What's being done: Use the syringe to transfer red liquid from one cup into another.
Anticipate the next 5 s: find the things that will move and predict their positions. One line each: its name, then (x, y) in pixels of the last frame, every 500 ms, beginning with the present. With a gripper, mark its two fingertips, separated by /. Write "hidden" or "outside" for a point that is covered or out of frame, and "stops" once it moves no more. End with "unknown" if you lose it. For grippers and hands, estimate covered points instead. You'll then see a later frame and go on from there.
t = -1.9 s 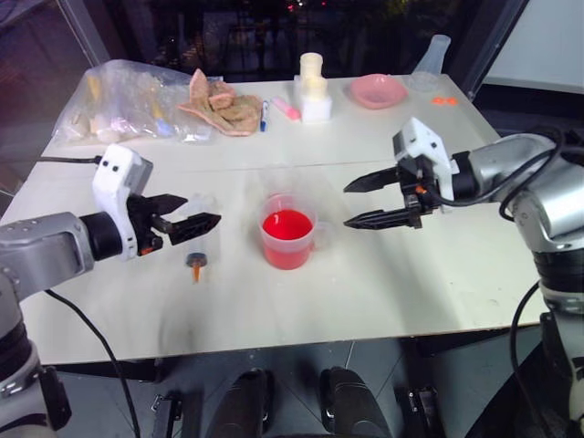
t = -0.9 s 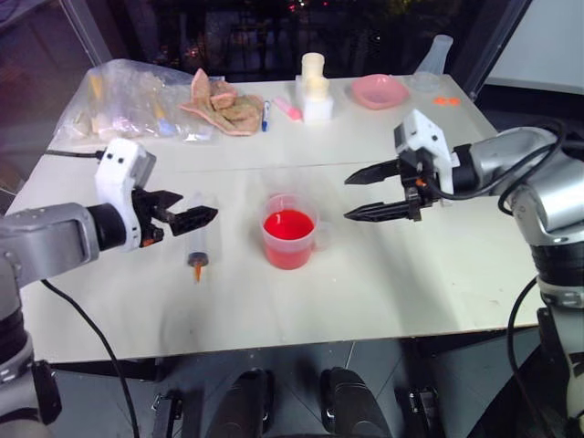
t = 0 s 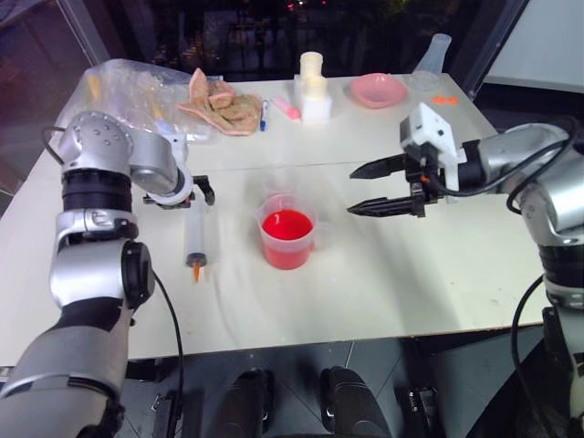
clear syringe with orange tip: (195, 231) (195, 231) (191, 213) (202, 126) (290, 73) (296, 120) (301, 168) (303, 176) (302, 177) (300, 178) (295, 179)
left gripper: (212, 203)/(162, 206) (213, 224)/(170, 228) (202, 207)/(180, 209) (215, 115)/(192, 117) (309, 58)/(288, 57) (314, 114)/(294, 105) (319, 169)/(300, 153) (322, 179)/(302, 162) (321, 179)/(302, 162) (319, 181)/(299, 163) (315, 183)/(295, 166)
right gripper: (347, 210)/(349, 177) (347, 211)/(349, 177) (350, 210)/(355, 177) (355, 194)/(364, 162) (358, 158)/(372, 132) (344, 147)/(357, 127) (329, 136)/(342, 122) (303, 143)/(319, 130) (288, 140)/(304, 130) (286, 132)/(296, 127) (280, 134)/(289, 130)

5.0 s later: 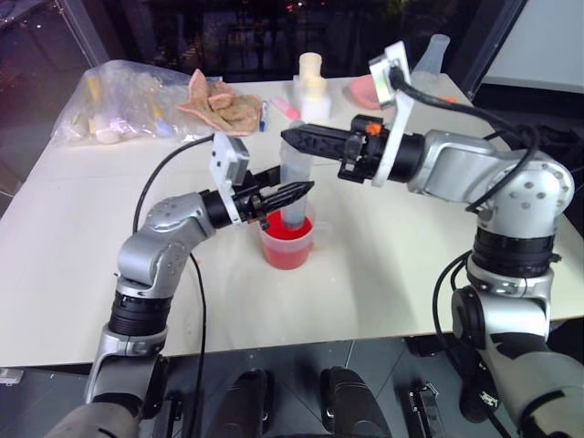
clear syringe with orange tip: (295, 179) (295, 178) (297, 172) (294, 161) (281, 94) (280, 108) (282, 118) (284, 122) (284, 125) (283, 129) (279, 134)
left gripper: (315, 183)/(295, 166) (314, 185)/(294, 168) (316, 183)/(296, 166) (313, 172)/(293, 155) (304, 105)/(278, 93) (299, 115)/(275, 104) (300, 123)/(276, 112) (302, 127)/(280, 115) (302, 129)/(279, 117) (301, 132)/(279, 121) (298, 134)/(275, 123)
right gripper: (280, 134)/(289, 130) (278, 131)/(288, 126) (280, 122)/(293, 117) (331, 110)/(344, 102) (335, 107)/(348, 99) (305, 93)/(318, 85) (283, 84)/(294, 77) (270, 75)/(280, 70) (267, 75)/(277, 71) (266, 80)/(276, 76) (265, 90)/(274, 85)

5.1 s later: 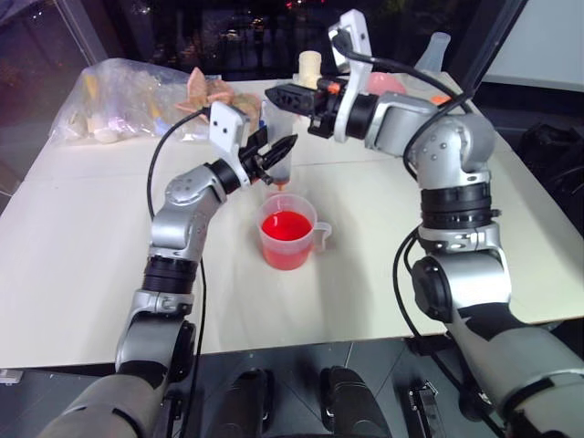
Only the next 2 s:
clear syringe with orange tip: (278, 135) (278, 128) (278, 117) (268, 95) (213, 146)
left gripper: (297, 134)/(275, 123) (296, 126)/(274, 115) (295, 115)/(272, 104) (286, 88)/(261, 83) (228, 137)/(203, 135)
right gripper: (265, 92)/(274, 88) (273, 103)/(282, 98) (283, 114)/(292, 109) (312, 122)/(320, 119) (322, 131)/(330, 128)

